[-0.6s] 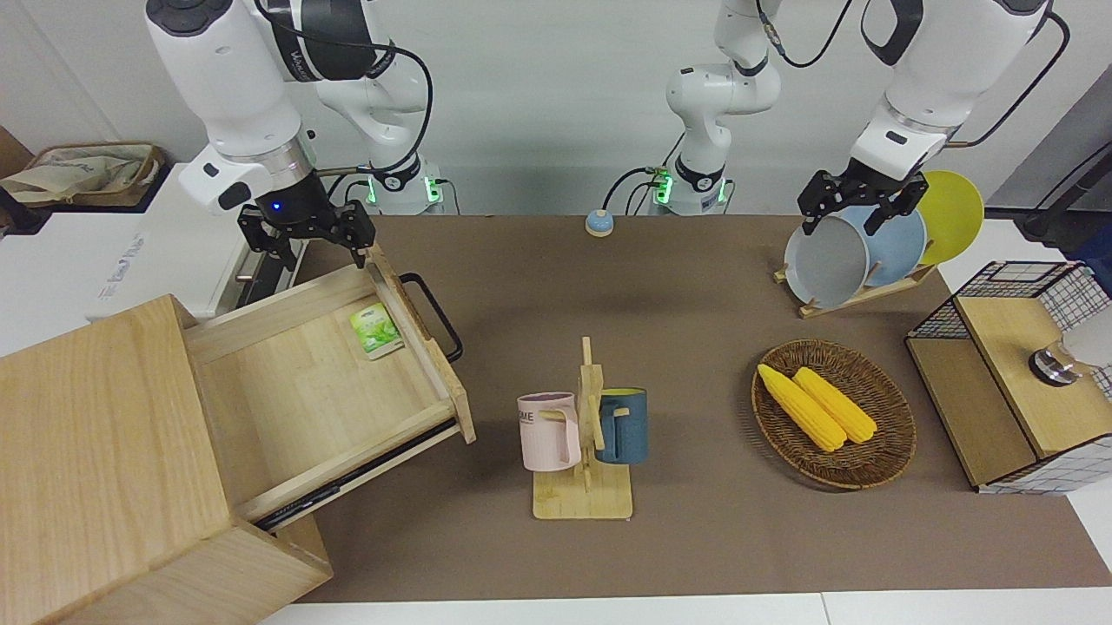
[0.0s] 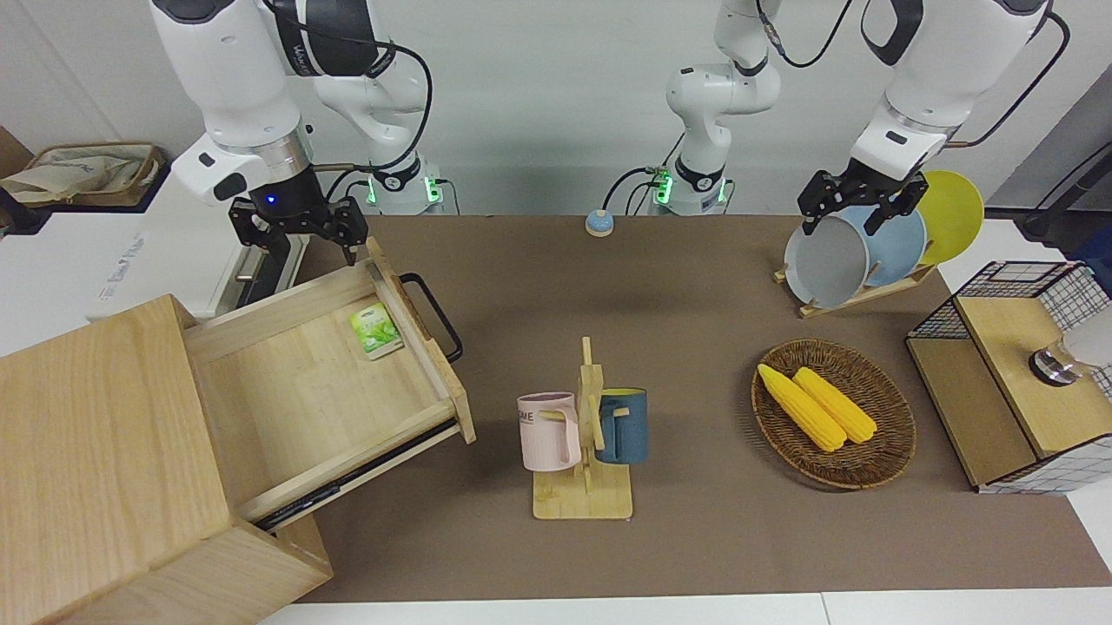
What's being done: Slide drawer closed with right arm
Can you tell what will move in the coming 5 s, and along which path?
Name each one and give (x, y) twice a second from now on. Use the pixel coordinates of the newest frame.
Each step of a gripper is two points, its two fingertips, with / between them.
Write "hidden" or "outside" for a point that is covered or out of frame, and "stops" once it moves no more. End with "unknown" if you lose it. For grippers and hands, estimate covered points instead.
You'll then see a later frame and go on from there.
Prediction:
wooden drawer with black handle: (320, 384) (320, 384) (320, 384) (320, 384) (320, 384) (320, 384) (320, 384) (320, 384) (315, 386) (283, 401) (241, 422)
small green packet: (375, 330) (375, 330) (375, 330) (375, 330) (375, 330) (375, 330) (375, 330) (375, 330) (370, 332) (338, 346) (295, 366)
left gripper: (275, 264)/(353, 262) (291, 261)/(338, 261) (307, 259)/(323, 259) (317, 226)/(326, 226) (363, 211)/(371, 211) (441, 227)/(447, 227) (487, 275)/(492, 275) (483, 304)/(489, 304) (457, 340)/(462, 341) (416, 363)/(421, 364) (372, 374)/(377, 376)

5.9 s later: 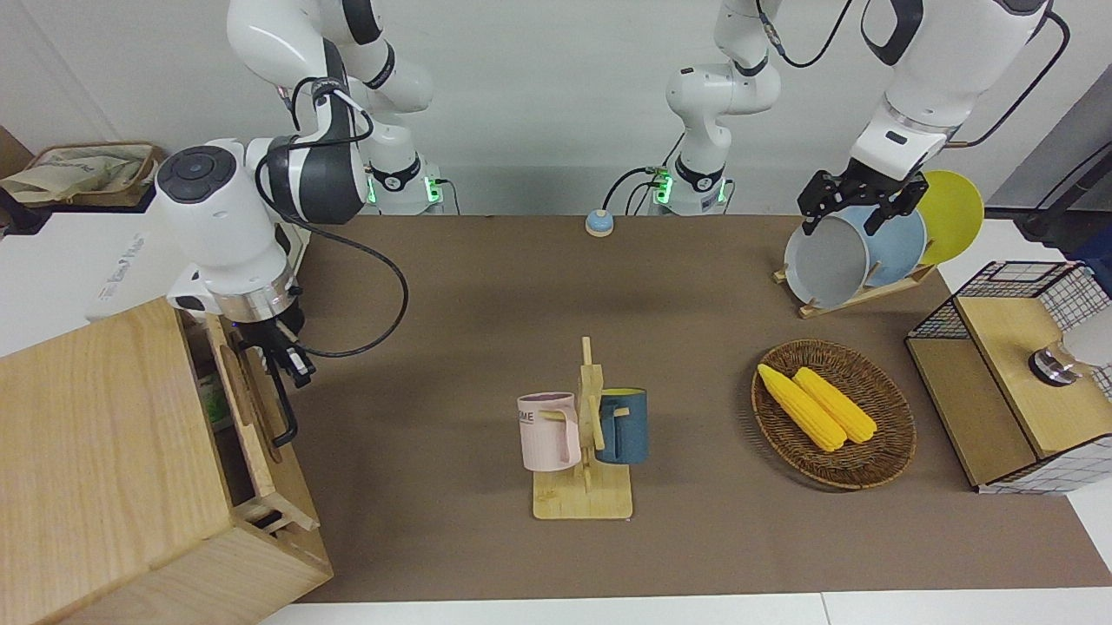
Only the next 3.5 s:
wooden drawer with black handle: (160, 460) (135, 473) (120, 479) stops
left gripper: (288, 389)/(294, 392) (272, 389)/(277, 394) (262, 389)/(268, 394) (312, 365)/(318, 368) (361, 341)/(368, 342) (388, 317)/(398, 316) (369, 293)/(389, 290) (354, 274)/(382, 269)

